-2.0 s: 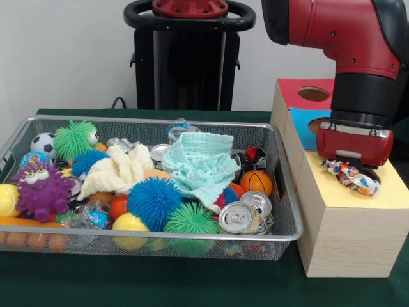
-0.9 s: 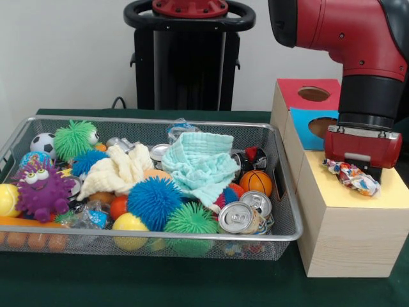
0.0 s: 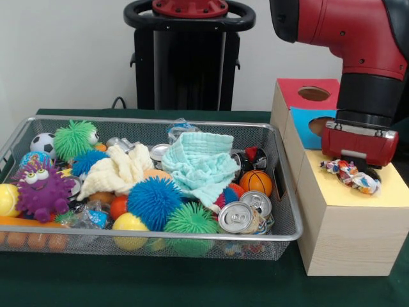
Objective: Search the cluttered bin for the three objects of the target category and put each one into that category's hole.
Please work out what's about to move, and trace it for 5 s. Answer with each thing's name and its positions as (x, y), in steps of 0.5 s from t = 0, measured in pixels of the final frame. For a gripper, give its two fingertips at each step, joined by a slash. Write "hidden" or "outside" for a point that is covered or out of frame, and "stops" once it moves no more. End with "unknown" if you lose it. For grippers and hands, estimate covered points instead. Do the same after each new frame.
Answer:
crumpled colorful paper: (351, 177) (349, 176) (348, 175) (347, 173) (347, 168) (346, 166) (345, 166) (344, 169) (347, 169) stops
gripper: (347, 203)/(342, 201) (341, 193)/(341, 193) (342, 186)/(342, 186) (343, 179)/(343, 179) (344, 172)/(344, 172) (344, 168)/(344, 168) (344, 168)/(344, 168) (366, 171)/(338, 164) (352, 169)/(326, 162) (350, 167)/(323, 160) (344, 152)/(319, 144)

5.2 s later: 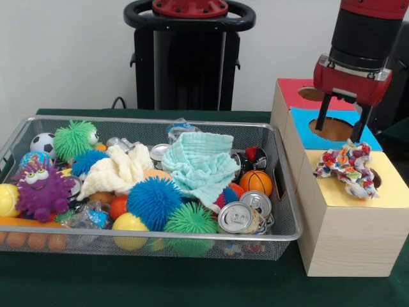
gripper: (344, 139)/(319, 131) (344, 126)/(319, 119) (344, 123)/(319, 116) (323, 119)/(323, 119) (318, 119)/(318, 119) (324, 126)/(324, 126) (345, 135)/(345, 135) (358, 146)/(358, 146) (338, 157)/(338, 157) (321, 165)/(321, 165) (324, 174)/(324, 174)

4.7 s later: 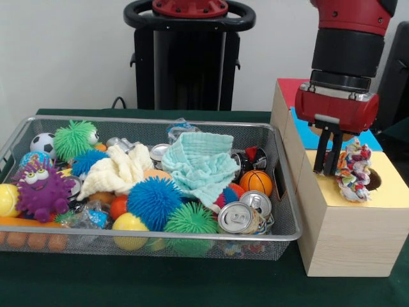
crumpled colorful paper: (348, 169) (353, 169) (357, 169) (365, 169) (371, 168) (368, 168) (367, 171) (364, 173) (368, 177) stops
gripper: (319, 170)/(319, 170) (326, 174)/(326, 174) (329, 174)/(329, 174) (341, 171)/(341, 171) (347, 170)/(347, 170) (342, 171)/(342, 171) (335, 190)/(335, 190) (332, 203)/(332, 203) (353, 208)/(332, 202) (346, 207)/(335, 204) (332, 207)/(332, 207)

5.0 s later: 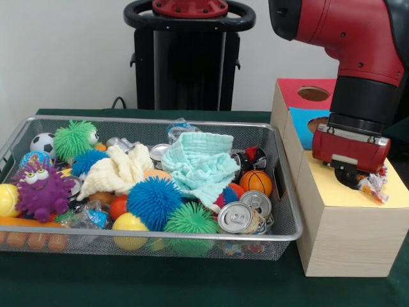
crumpled colorful paper: (365, 177) (365, 176) (371, 169) (366, 169) stops
gripper: (332, 207)/(332, 207) (332, 206)/(332, 206) (338, 174)/(338, 174) (331, 144)/(331, 144) (324, 138)/(324, 138) (334, 140)/(311, 133) (336, 140)/(308, 131) (360, 131)/(329, 123) (389, 113)/(357, 108) (394, 124)/(361, 120) (386, 139)/(355, 134)

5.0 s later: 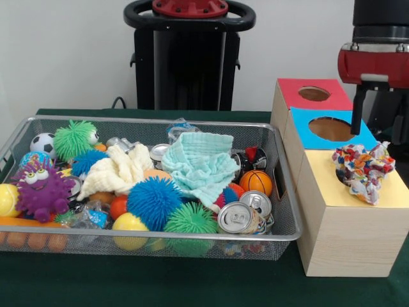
gripper: (386, 139)/(355, 134) (379, 154)/(350, 147) (370, 162)/(342, 155) (367, 163)/(340, 156) (352, 160)/(352, 160) (352, 160)/(352, 160) (339, 175)/(339, 175) (319, 191)/(319, 191) (320, 190)/(318, 190) (335, 185)/(308, 177) (323, 167)/(297, 158)

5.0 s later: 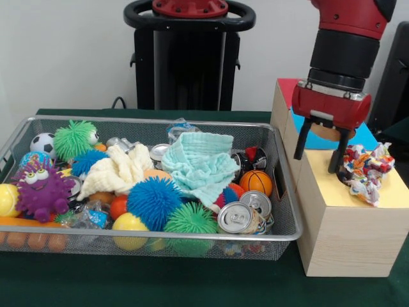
gripper: (323, 167)/(297, 158) (312, 155)/(286, 146) (316, 136)/(288, 127) (344, 116)/(315, 110) (328, 112)/(303, 107) (327, 123)/(301, 119) (326, 131)/(303, 127) (340, 136)/(316, 132) (356, 136)/(332, 133) (366, 149)/(343, 147) (353, 154)/(352, 154)

